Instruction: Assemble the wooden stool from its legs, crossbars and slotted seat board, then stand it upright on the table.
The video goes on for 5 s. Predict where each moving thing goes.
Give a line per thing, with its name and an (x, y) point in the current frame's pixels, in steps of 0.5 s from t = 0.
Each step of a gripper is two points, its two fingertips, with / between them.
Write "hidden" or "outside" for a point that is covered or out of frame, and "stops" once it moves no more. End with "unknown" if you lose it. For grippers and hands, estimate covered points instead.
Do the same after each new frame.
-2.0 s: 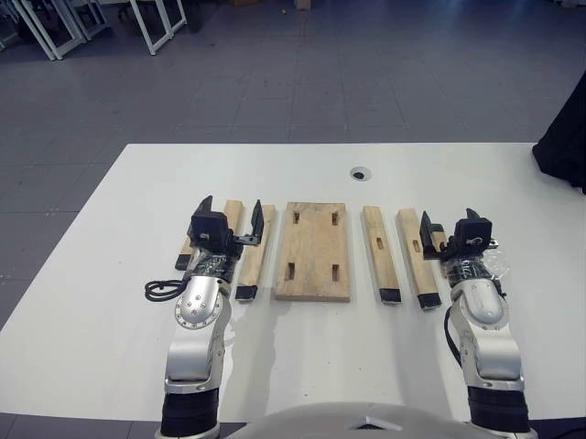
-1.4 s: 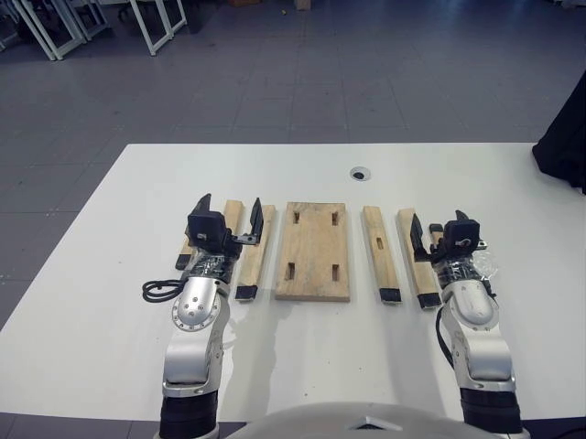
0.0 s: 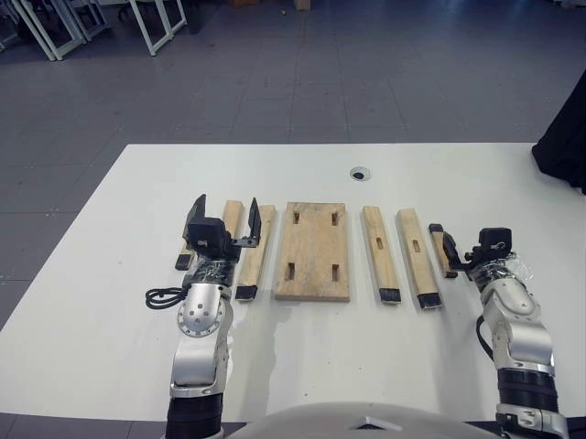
short wooden crossbar with black ends: (443, 251) (444, 221) (444, 191) (397, 191) (320, 210) (317, 235) (316, 237) (295, 232) (209, 202) (193, 210) (201, 214)
left gripper: (204, 194)/(255, 198) (210, 200)/(256, 200) (216, 206)/(258, 202) (251, 211)/(282, 202) (305, 214)/(320, 199) (297, 219)/(311, 198) (301, 215)/(307, 208) (281, 210)/(290, 204) (188, 180)/(203, 177) (174, 188)/(188, 186) (182, 190)/(196, 189)
right gripper: (444, 232)/(483, 232) (442, 217)/(473, 216) (440, 201)/(463, 200) (398, 209)/(415, 203) (328, 233)/(342, 219) (327, 252)/(337, 239) (327, 256)/(337, 241) (336, 254)/(347, 239) (360, 226)/(380, 214) (355, 228)/(374, 215) (352, 229)/(372, 216)

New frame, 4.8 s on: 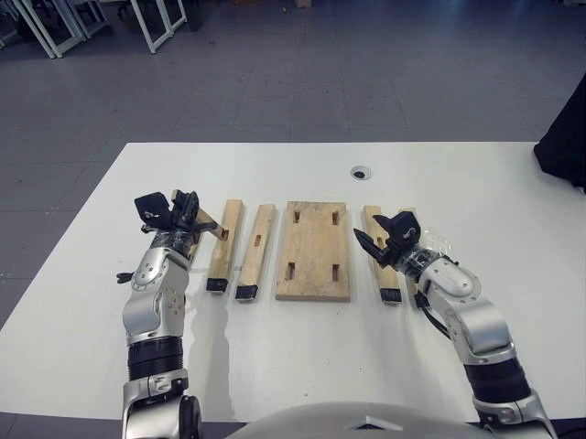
left gripper: (181, 193)/(195, 191) (183, 187)/(197, 185) (188, 192)/(201, 191) (188, 192)/(201, 191) (184, 193)/(198, 192) (190, 193)/(203, 194) (199, 192)/(211, 194) (204, 190)/(216, 193) (203, 204)/(224, 206) (199, 194)/(216, 198) (187, 170)/(205, 170)
right gripper: (353, 228)/(373, 216) (351, 230)/(370, 217) (350, 230)/(369, 217) (348, 230)/(366, 216) (346, 232)/(364, 217) (345, 234)/(363, 218) (344, 235)/(362, 219) (343, 236)/(361, 219) (342, 234)/(359, 217) (340, 236)/(357, 219) (340, 238)/(357, 220)

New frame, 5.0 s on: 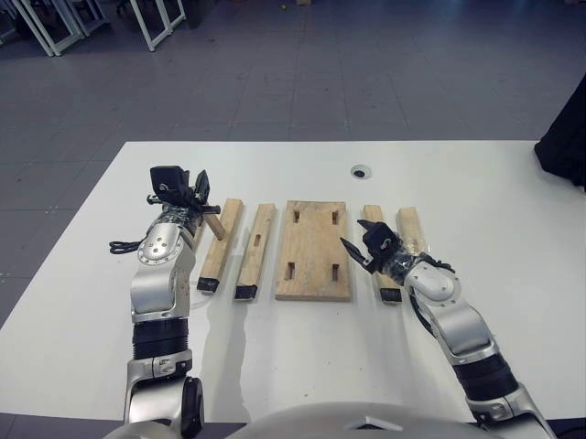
short wooden crossbar with black ends: (208, 213) (208, 213) (207, 215) (207, 216) (208, 217) (207, 217) (206, 216) (208, 208) (200, 179) (232, 176) (265, 173)
slotted wooden stool leg: (221, 245) (221, 245) (221, 245) (221, 245) (221, 246) (220, 245) (219, 245) (221, 235) (227, 203) (270, 201) (314, 200)
left gripper: (187, 170)/(205, 170) (151, 105)/(170, 102) (155, 119)/(174, 117) (167, 153)/(186, 152) (201, 245)/(224, 248) (198, 255)/(223, 256) (197, 261)/(223, 262) (201, 251)/(226, 252) (205, 229)/(231, 228) (239, 233)/(261, 236) (274, 237)/(290, 244)
right gripper: (340, 238)/(357, 220) (341, 234)/(358, 218) (342, 232)/(360, 216) (346, 232)/(363, 215) (353, 238)/(372, 222) (348, 242)/(366, 226) (344, 245)/(361, 228) (344, 238)/(361, 222) (352, 214)/(370, 200) (354, 190)/(364, 183) (356, 167)/(358, 166)

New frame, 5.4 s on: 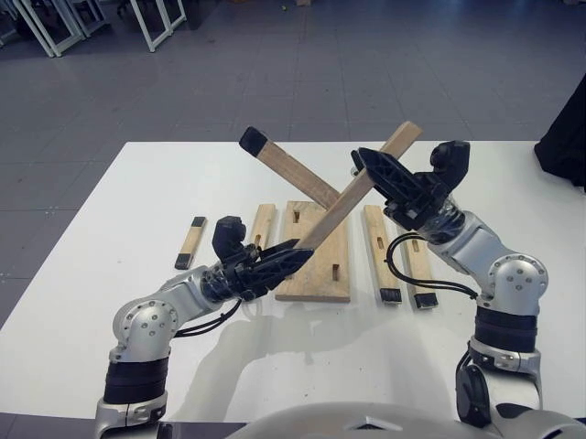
short wooden crossbar with black ends: (291, 171) (318, 138) (339, 113) (333, 119) (332, 114) (330, 111) (330, 120) (338, 157) (331, 203) (331, 211) (329, 210)
slotted wooden stool leg: (349, 198) (372, 161) (389, 133) (380, 140) (379, 137) (378, 136) (378, 142) (382, 168) (376, 207) stops
slotted wooden seat board: (314, 251) (314, 251) (314, 251) (314, 251) (315, 252) (315, 255) (312, 265) (321, 287) (322, 287) stops
left gripper: (301, 240)/(314, 251) (284, 228)/(302, 241) (278, 221)/(297, 237) (315, 228)/(323, 256) (305, 253)/(309, 283) (292, 275)/(293, 305) (286, 290)/(284, 322) (297, 318)/(292, 352) (298, 315)/(293, 349) (299, 310)/(295, 344) (301, 309)/(298, 344)
right gripper: (358, 148)/(353, 152) (370, 122)/(375, 116) (378, 102)/(392, 89) (367, 112)/(382, 98) (366, 107)/(382, 94) (365, 106)/(381, 92) (363, 114)/(380, 101) (363, 152)/(377, 135) (358, 200)/(363, 177) (356, 197)/(361, 178) (354, 194)/(356, 177)

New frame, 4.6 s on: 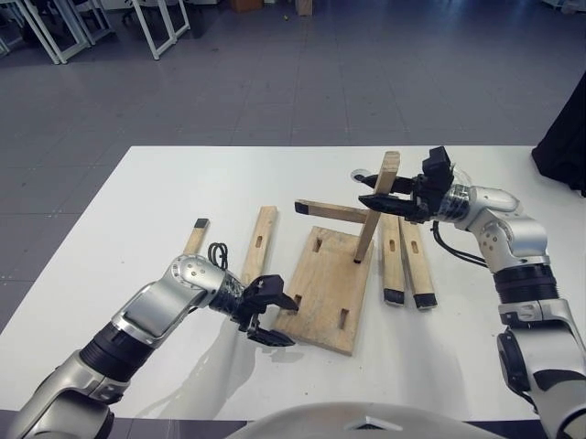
short wooden crossbar with black ends: (332, 212) (328, 209) (333, 207) (336, 206) stops
slotted wooden stool leg: (417, 257) (417, 257) (417, 257) (417, 257) (417, 257) (417, 257) (417, 257) (417, 257) (417, 257) (417, 257) (425, 240)
left gripper: (299, 310)/(296, 344) (301, 309)/(299, 344) (306, 288)/(308, 320) (312, 277)/(320, 305) (313, 279)/(323, 305) (312, 282)/(322, 309) (312, 282)/(322, 309) (313, 283)/(322, 310) (308, 284)/(321, 309) (303, 285)/(319, 308) (296, 269)/(314, 289)
right gripper: (358, 198)/(361, 179) (353, 193)/(354, 177) (349, 222)/(363, 203) (360, 192)/(376, 166) (390, 73)/(416, 53) (404, 9)/(437, 0) (402, 5)/(432, 0) (400, 1)/(428, 0) (404, 79)/(435, 80) (409, 179)/(445, 180) (418, 216)/(452, 219)

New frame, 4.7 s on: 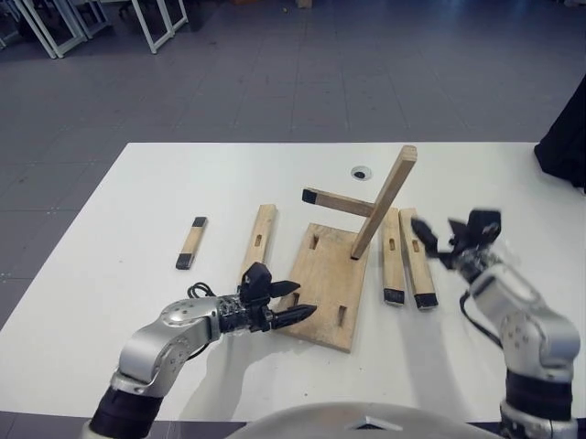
slotted wooden seat board: (323, 287) (323, 287) (323, 287) (323, 287) (323, 287) (323, 287) (323, 287) (323, 287) (323, 287) (328, 289) (340, 292)
slotted wooden stool leg: (417, 257) (430, 229) (443, 201) (440, 184) (367, 212) (321, 233) (315, 242) (307, 248) (277, 233) (244, 211) (260, 215)
left gripper: (300, 285)/(318, 307) (292, 258)/(312, 276) (285, 231)/(306, 245) (282, 212)/(303, 224) (300, 227)/(309, 239) (311, 232)/(312, 245) (311, 226)/(310, 234) (306, 221)/(304, 227) (274, 204)/(274, 213) (242, 184)/(245, 197) (258, 190)/(263, 204)
right gripper: (411, 219)/(449, 219) (423, 215)/(455, 218) (434, 211)/(461, 216) (433, 217)/(455, 221) (385, 259)/(400, 250) (354, 287)/(365, 270) (349, 294)/(358, 276) (342, 302)/(351, 279) (333, 309)/(342, 278) (336, 311)/(342, 277) (357, 310)/(355, 275)

